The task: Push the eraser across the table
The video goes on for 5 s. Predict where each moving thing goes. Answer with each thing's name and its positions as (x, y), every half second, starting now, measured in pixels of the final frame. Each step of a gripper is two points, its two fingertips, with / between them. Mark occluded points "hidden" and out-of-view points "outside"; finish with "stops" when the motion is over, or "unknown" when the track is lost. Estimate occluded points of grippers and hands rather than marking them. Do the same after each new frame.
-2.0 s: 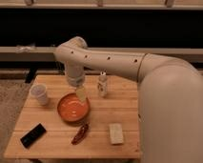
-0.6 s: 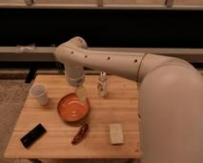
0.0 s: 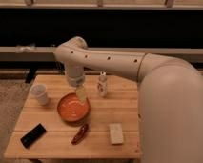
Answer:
robot's right gripper: (71, 87)/(84, 103) (71, 87)/(84, 103) (64, 90)/(79, 105) (54, 95)/(72, 110) (50, 98)/(69, 112) (49, 98)/(69, 112) (35, 102)/(58, 116) (21, 110)/(47, 121) (12, 122)/(33, 128) (10, 135)/(14, 135) outside

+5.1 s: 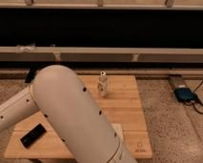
black eraser: (33, 136) (33, 136) (33, 136) (33, 136) (33, 136) (35, 135) (37, 133) (39, 132) (41, 130) (44, 128) (45, 126)
robot's right gripper: outside outside (1, 159)/(3, 159) (6, 158)/(7, 158) (10, 154)/(12, 154) (19, 148)/(20, 148) (20, 146)/(22, 147) (23, 144)/(24, 144) (27, 141)/(29, 141) (28, 140)/(29, 141) (29, 139)/(30, 139)

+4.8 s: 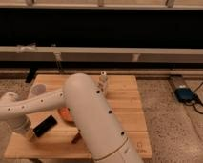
black eraser: (45, 126) (45, 126) (45, 126) (46, 126) (47, 126) (49, 125) (50, 124) (52, 123) (56, 118) (59, 114) (62, 112)
orange bowl: (74, 107) (74, 107) (74, 107) (74, 107) (74, 107) (74, 107) (74, 107) (74, 107) (76, 105) (79, 102) (79, 102)
robot's right gripper: (29, 139)/(30, 140) (29, 139)/(30, 139) (29, 139)/(30, 139) (32, 138)/(33, 139) (34, 138)/(35, 138) (36, 137)/(37, 137) (40, 136)/(41, 136) (42, 135)/(43, 135) (43, 134)/(44, 135) (55, 127)/(55, 127) (62, 119)/(62, 120)

